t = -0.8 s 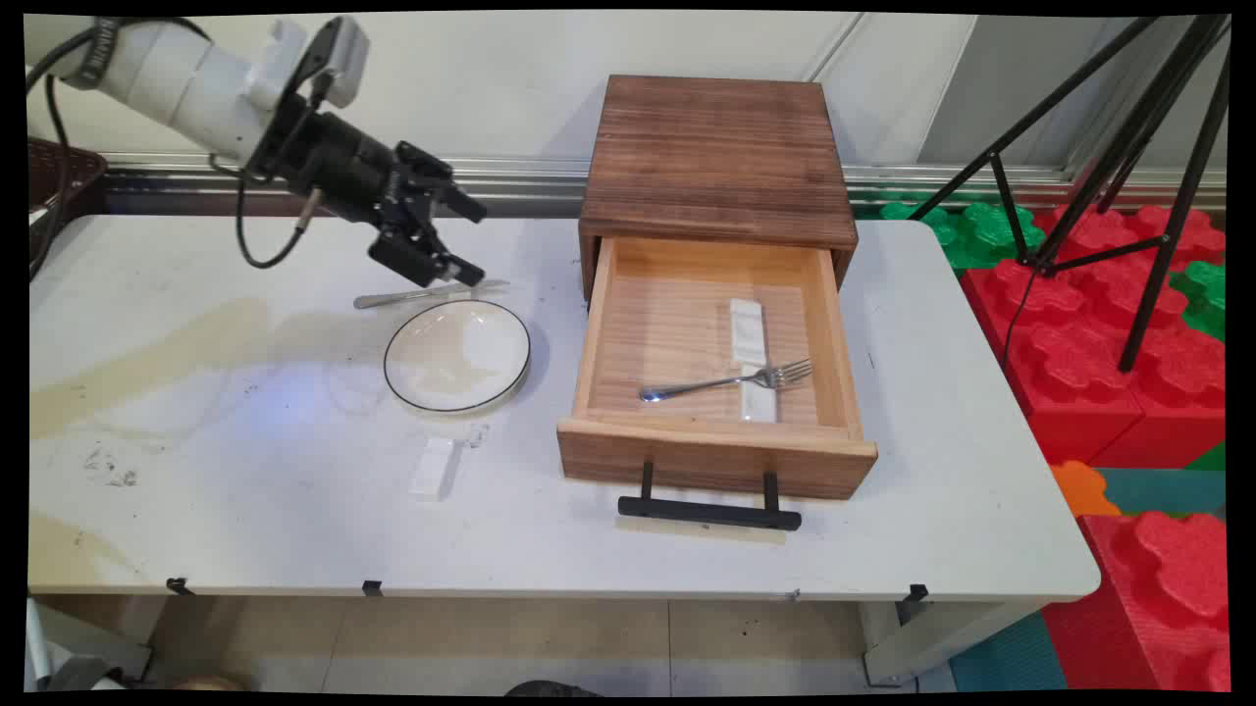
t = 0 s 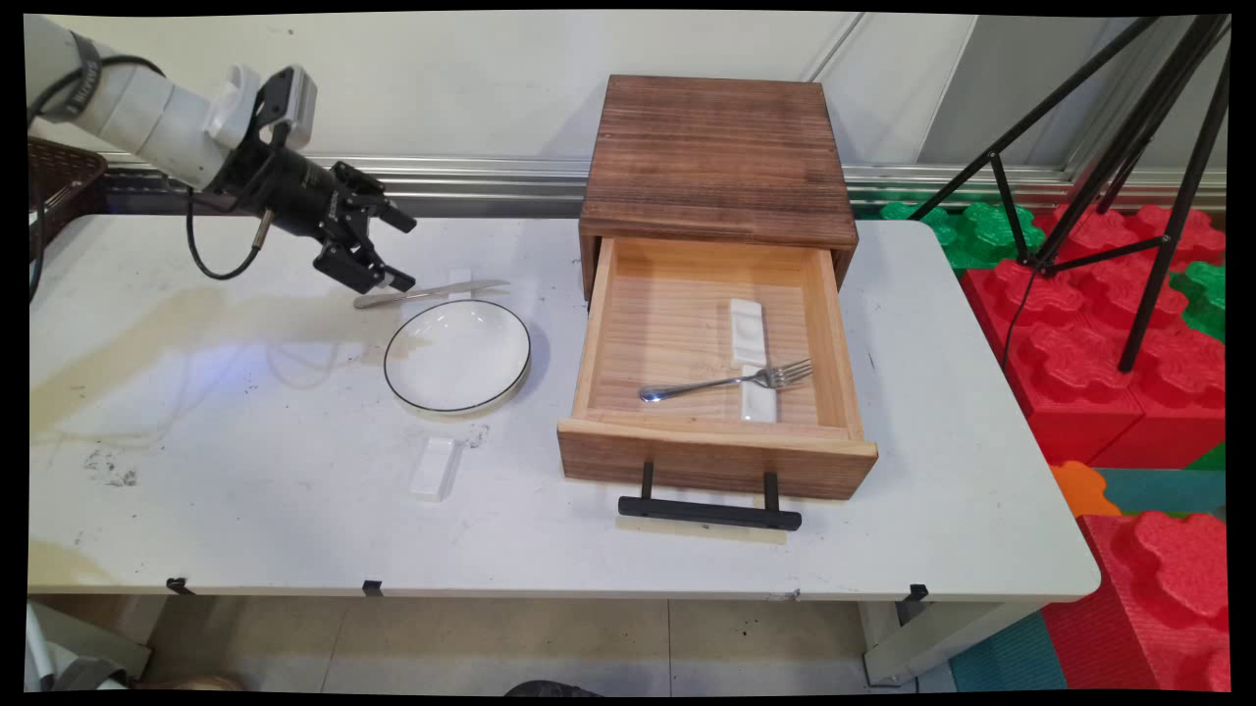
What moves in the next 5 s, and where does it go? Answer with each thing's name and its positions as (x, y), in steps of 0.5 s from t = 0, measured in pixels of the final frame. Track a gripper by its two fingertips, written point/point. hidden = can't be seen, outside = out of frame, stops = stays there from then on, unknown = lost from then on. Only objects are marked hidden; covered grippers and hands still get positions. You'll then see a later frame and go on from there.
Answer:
silver table knife: (432, 292) (432, 292) (432, 292) (432, 292) (432, 292) (432, 292) (432, 292) (429, 290) (423, 276) (440, 247) (474, 211)
black robot gripper: (410, 284)/(412, 225) (394, 296)/(397, 238) (384, 305)/(388, 250) (396, 312)/(400, 257) (403, 317)/(407, 262) (414, 311)/(417, 280) (418, 303)/(420, 289) (415, 298)/(417, 288) (408, 285)/(411, 275) (422, 259)/(427, 249) (453, 227)/(458, 215)

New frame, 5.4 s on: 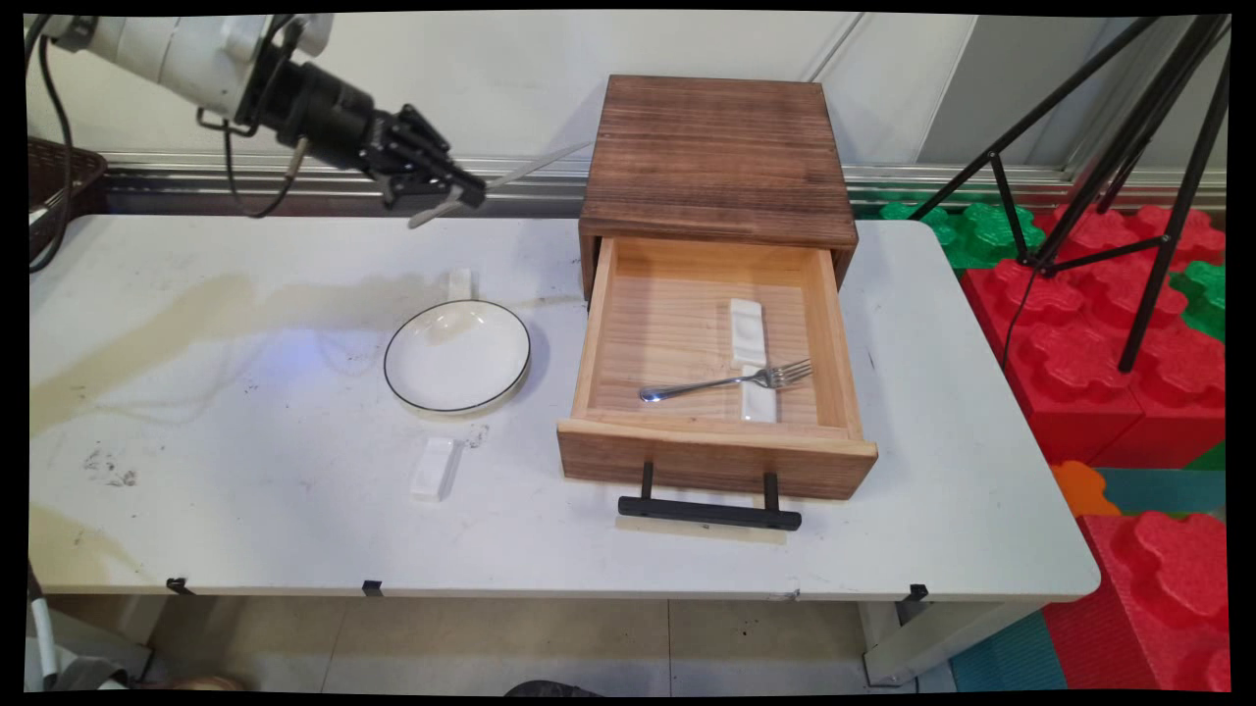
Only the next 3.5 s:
silver table knife: (500, 182) (587, 176) (668, 201) (718, 244) (736, 282) (733, 304) (724, 318) (717, 351)
black robot gripper: (477, 202)/(483, 188) (564, 197)/(570, 183) (642, 222)/(648, 208) (692, 262)/(698, 249) (714, 295)/(719, 283) (713, 316)/(717, 304) (703, 328)/(706, 316) (699, 344)/(699, 307)

